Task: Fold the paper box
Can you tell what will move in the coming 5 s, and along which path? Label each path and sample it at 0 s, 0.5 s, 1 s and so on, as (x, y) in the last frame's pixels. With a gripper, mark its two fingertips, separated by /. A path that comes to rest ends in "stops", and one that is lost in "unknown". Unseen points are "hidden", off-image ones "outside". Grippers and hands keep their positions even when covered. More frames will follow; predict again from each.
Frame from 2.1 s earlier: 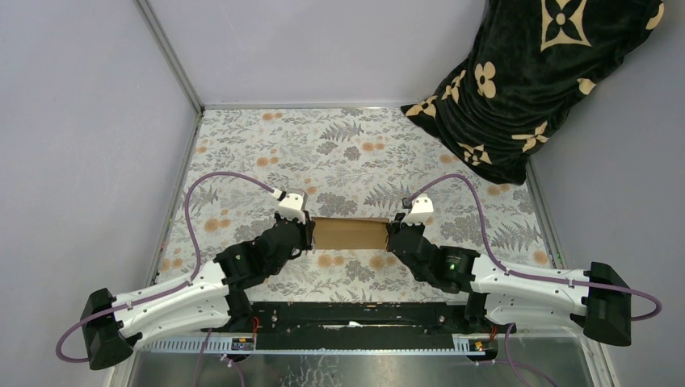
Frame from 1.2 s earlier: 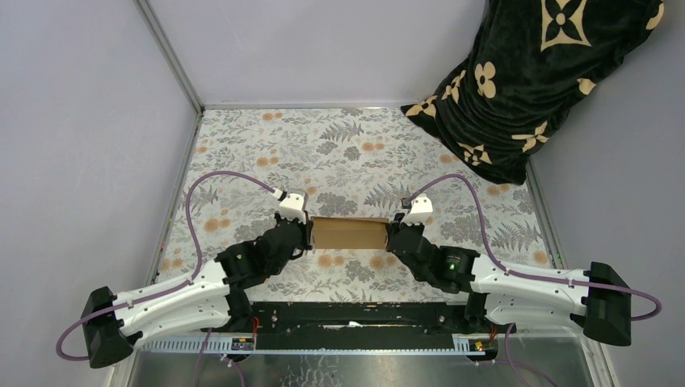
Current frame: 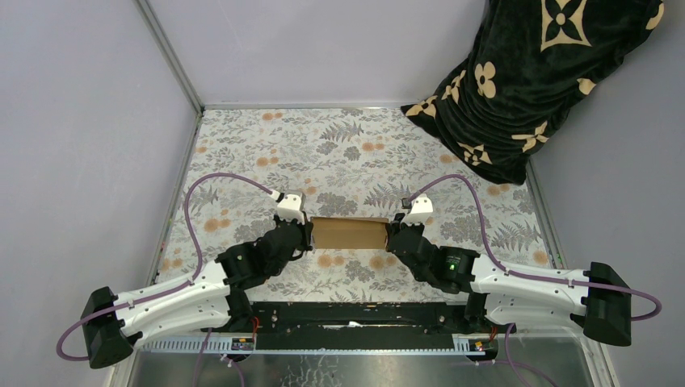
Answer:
robot's left gripper: (312, 223)/(312, 224) (309, 224)/(313, 225) (307, 224)/(311, 225) (313, 209)/(317, 210) (315, 202)/(319, 202) (320, 211)/(322, 211) (320, 214)/(322, 214) (321, 218)/(324, 218) (323, 219)/(326, 219) (324, 215)/(328, 215) (324, 213)/(328, 213)
robot's right gripper: (388, 226)/(388, 226) (388, 226)/(388, 226) (387, 225)/(387, 225) (387, 226)/(387, 226) (387, 226)/(387, 226) (387, 226)/(387, 226) (386, 225)/(386, 225) (386, 225)/(386, 225) (388, 233)/(394, 232) (389, 238)/(397, 237) (391, 230)/(395, 229)

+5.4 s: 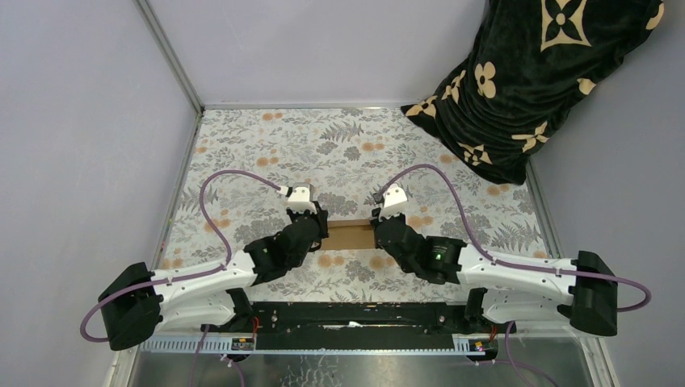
robot's left gripper: (324, 212)/(328, 212) (324, 209)/(328, 209) (321, 210)/(325, 209) (310, 217)/(323, 216) (305, 214)/(322, 214) (300, 204)/(317, 204) (317, 220)/(332, 222) (319, 228)/(335, 226) (313, 228)/(337, 225) (313, 227)/(338, 228) (312, 218)/(338, 220)
robot's right gripper: (373, 220)/(375, 219) (370, 219)/(371, 219) (365, 216)/(365, 217) (354, 223)/(355, 223) (353, 227)/(360, 227) (351, 214)/(359, 214) (351, 214)/(359, 213) (352, 217)/(363, 216) (362, 216)/(377, 212) (365, 216)/(381, 212) (368, 220)/(383, 215)

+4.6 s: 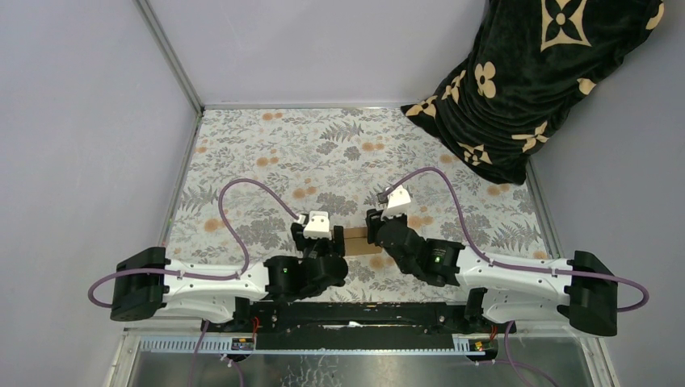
robot's left gripper: (313, 225)/(338, 227) (311, 216)/(337, 218) (321, 222)/(328, 222) (326, 232)/(334, 233) (329, 233)/(336, 233) (330, 235)/(338, 235) (330, 234)/(339, 233) (330, 234)/(339, 233) (330, 234)/(339, 233) (324, 233)/(345, 234) (305, 216)/(328, 217)
robot's right gripper: (367, 218)/(383, 213) (369, 221)/(382, 216) (363, 230)/(369, 227) (360, 234)/(366, 232) (360, 235)/(366, 233) (367, 238)/(373, 237) (383, 235)/(390, 233) (387, 233)/(391, 231) (385, 234)/(387, 234) (387, 235)/(396, 234) (389, 221)/(405, 218)

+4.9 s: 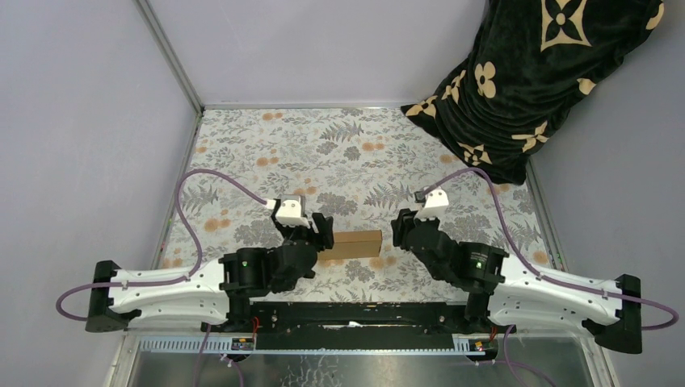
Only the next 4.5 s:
robot's left gripper: (308, 216)/(331, 217) (316, 230)/(325, 231) (326, 276)/(336, 280) (317, 284)/(331, 287) (321, 275)/(341, 277) (331, 268)/(352, 267) (339, 270)/(360, 269) (351, 258)/(370, 254) (362, 244)/(379, 239) (369, 265)/(388, 265)
robot's right gripper: (392, 221)/(407, 219) (357, 206)/(375, 200) (344, 203)/(360, 197) (337, 216)/(351, 209) (344, 231)/(357, 225) (345, 233)/(356, 227) (344, 250)/(354, 244) (349, 237)/(361, 232) (352, 222)/(364, 217) (354, 224)/(366, 220)

